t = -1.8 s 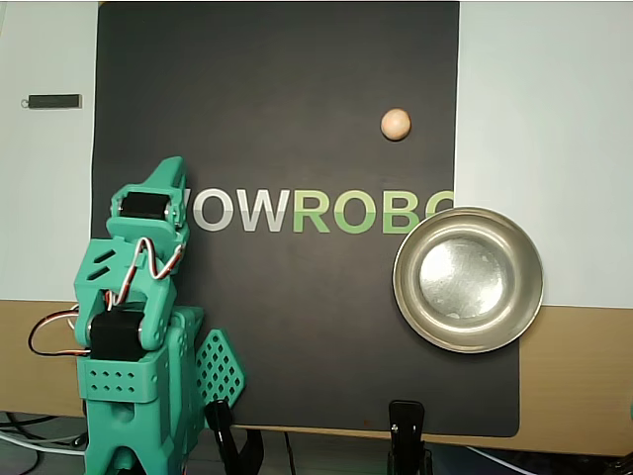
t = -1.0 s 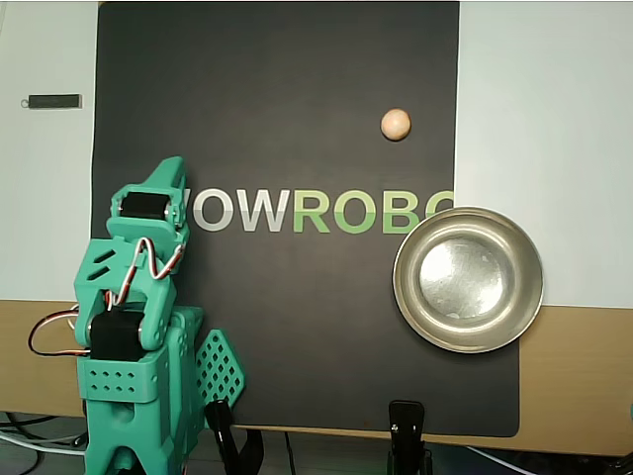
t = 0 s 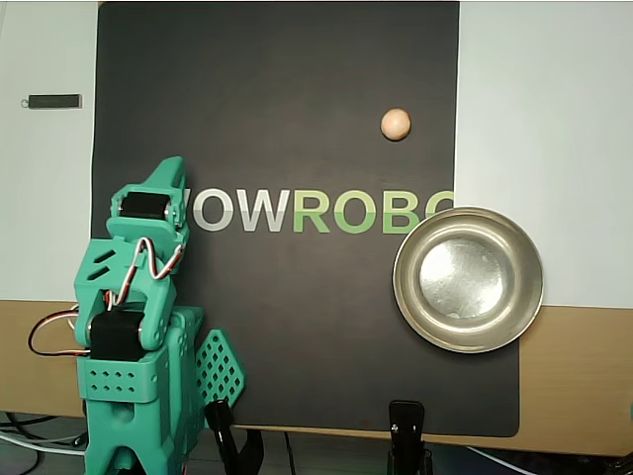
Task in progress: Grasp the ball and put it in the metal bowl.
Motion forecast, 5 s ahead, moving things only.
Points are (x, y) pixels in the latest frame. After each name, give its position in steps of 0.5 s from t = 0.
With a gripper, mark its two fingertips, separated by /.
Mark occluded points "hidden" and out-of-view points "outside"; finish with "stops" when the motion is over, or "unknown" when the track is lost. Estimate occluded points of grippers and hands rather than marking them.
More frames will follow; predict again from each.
green robot gripper: (176, 159)/(180, 168) (176, 159)/(180, 168) (173, 159)/(177, 168) (169, 158)/(173, 167) (169, 158)/(173, 167) (178, 160)/(182, 169) (169, 155)/(172, 164) (166, 145)/(168, 155) (173, 130)/(173, 138) (181, 114)/(178, 122) (185, 110)/(180, 116)

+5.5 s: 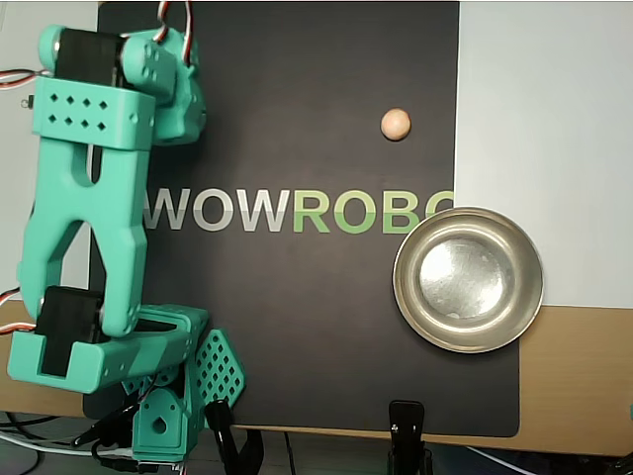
green robot gripper: (188, 109)/(181, 113) (199, 113)/(191, 113) (216, 117)/(208, 114) (237, 123)/(228, 119) (277, 126)/(269, 121) (309, 136)/(301, 130) (337, 152)/(330, 146) (350, 157)/(342, 152) (352, 156)/(343, 152) (356, 152)/(347, 148) (367, 142)/(358, 138)

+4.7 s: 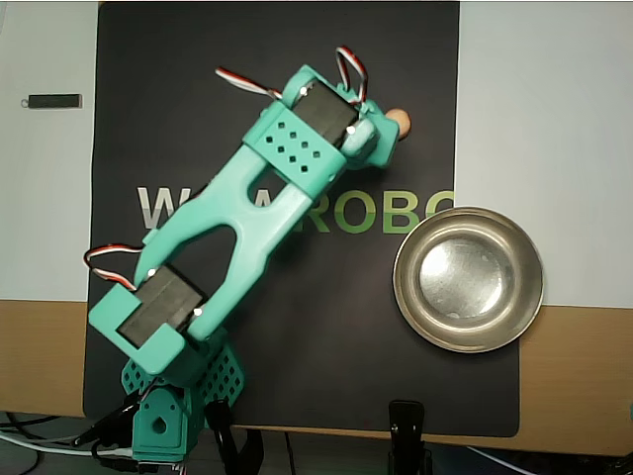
green robot gripper: (357, 150)/(348, 146) (374, 137)/(365, 133) (379, 132)/(370, 128) (384, 133)/(370, 128) (397, 140)/(374, 131) (404, 142)/(374, 131) (407, 140)/(376, 128) (415, 130)/(383, 118) stops

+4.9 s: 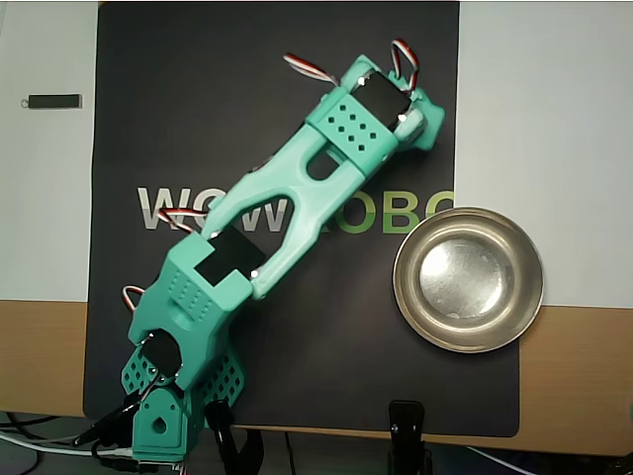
green robot gripper: (412, 133)/(381, 121) (414, 131)/(383, 120) (413, 131)/(383, 120) (411, 130)/(383, 120) (409, 130)/(383, 120) (408, 130)/(383, 119) (407, 134)/(381, 121) (391, 150)/(366, 135) (373, 162)/(354, 140) (366, 172)/(354, 144) (370, 190)/(359, 162)

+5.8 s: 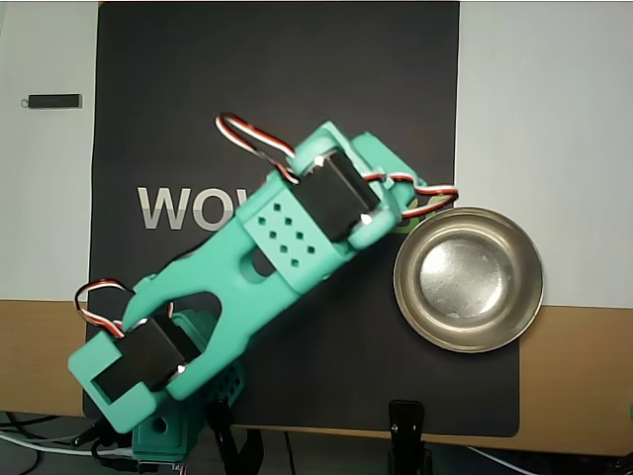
green robot gripper: (376, 220)/(367, 190) (411, 247)/(406, 217) (444, 273)/(443, 244) (459, 278)/(459, 250) (468, 278)/(468, 250) (468, 279)/(468, 250) (468, 285)/(468, 250) (468, 288)/(468, 250) (468, 291)/(469, 253) (468, 291)/(468, 253) (449, 267)/(445, 228)

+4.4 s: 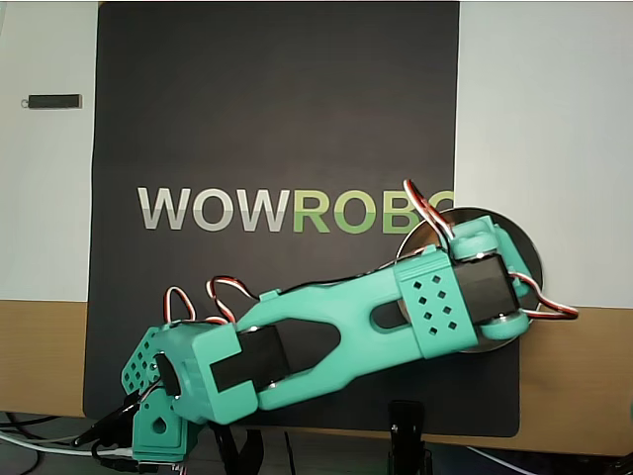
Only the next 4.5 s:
green robot gripper: (469, 294)/(470, 256) (463, 279)/(461, 240) (392, 219)/(380, 179) (257, 185)/(243, 148) (201, 168)/(189, 145) (164, 154)/(156, 150) (144, 147)/(141, 155) (152, 142)/(154, 151) (159, 145)/(162, 155) (171, 160)/(175, 169)

